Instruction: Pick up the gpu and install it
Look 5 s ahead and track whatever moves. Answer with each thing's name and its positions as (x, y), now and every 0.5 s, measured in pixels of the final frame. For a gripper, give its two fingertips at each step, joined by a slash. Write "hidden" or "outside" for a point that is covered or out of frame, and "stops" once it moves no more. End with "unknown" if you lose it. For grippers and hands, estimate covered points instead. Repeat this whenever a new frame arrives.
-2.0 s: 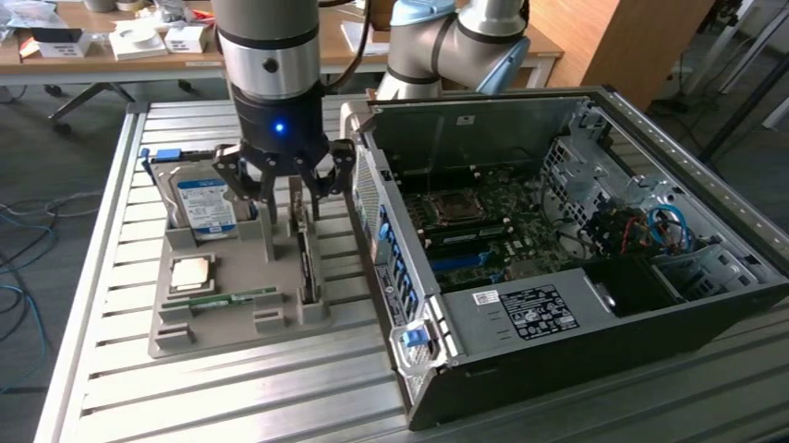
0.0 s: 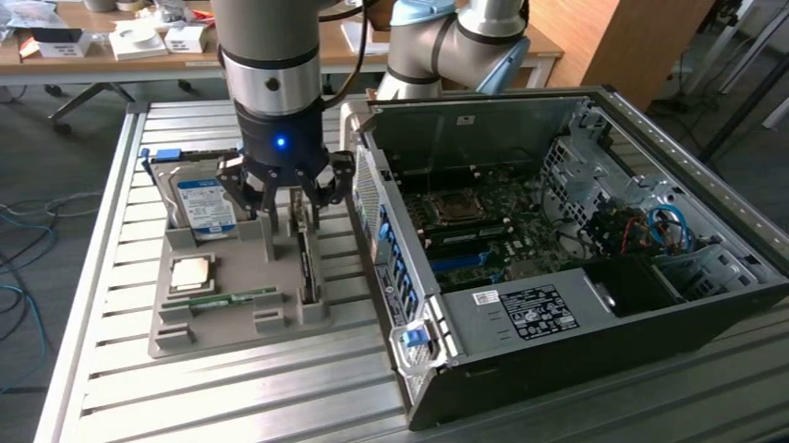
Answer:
gripper: (314, 226)/(277, 228) (314, 228)/(277, 231) (314, 231)/(278, 234) (315, 235)/(278, 237) (315, 237)/(279, 239) (316, 236)/(280, 239) stops

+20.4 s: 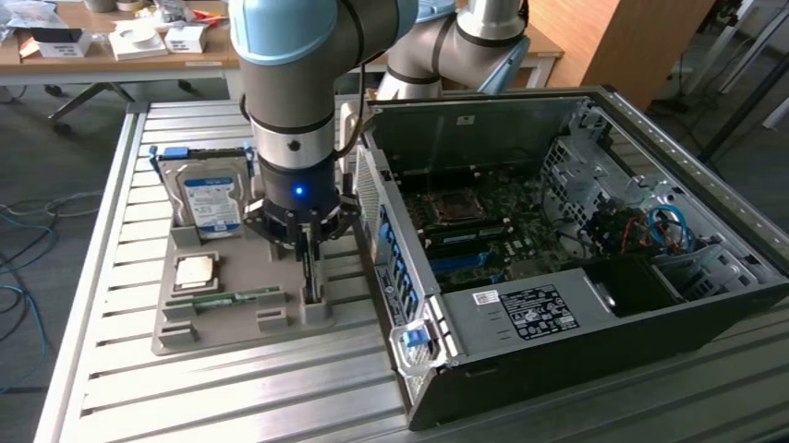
graphics card: (309, 262) (309, 262) (309, 262) (309, 261) (309, 258) (308, 252) (307, 247) (307, 241) (306, 234) (306, 228) (304, 220)
gripper: (314, 257)/(301, 258) (314, 257)/(301, 258) (314, 257)/(301, 258) (314, 256)/(301, 257) (314, 252)/(301, 253) (314, 247)/(300, 248) (313, 241)/(300, 243) (313, 235)/(299, 236) (313, 228)/(298, 229) (312, 220)/(297, 221) (312, 213)/(297, 214)

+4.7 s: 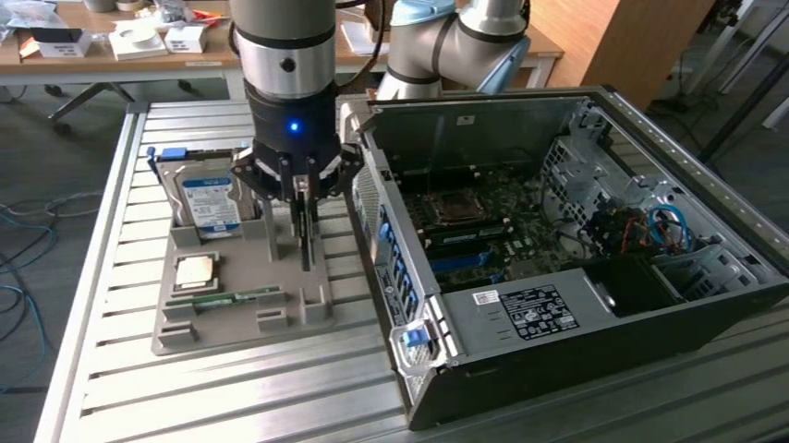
graphics card: (306, 225) (304, 218) (304, 212) (303, 207) (303, 200) (303, 192) (302, 184) (301, 174) (301, 168) (300, 163) (300, 157)
gripper: (312, 217)/(297, 218) (311, 210)/(296, 211) (311, 204)/(296, 205) (311, 198)/(295, 199) (310, 193)/(295, 194) (310, 186)/(294, 187) (310, 178)/(293, 179) (309, 169)/(292, 170) (309, 160)/(292, 161) (308, 153)/(291, 154) (308, 147)/(290, 148)

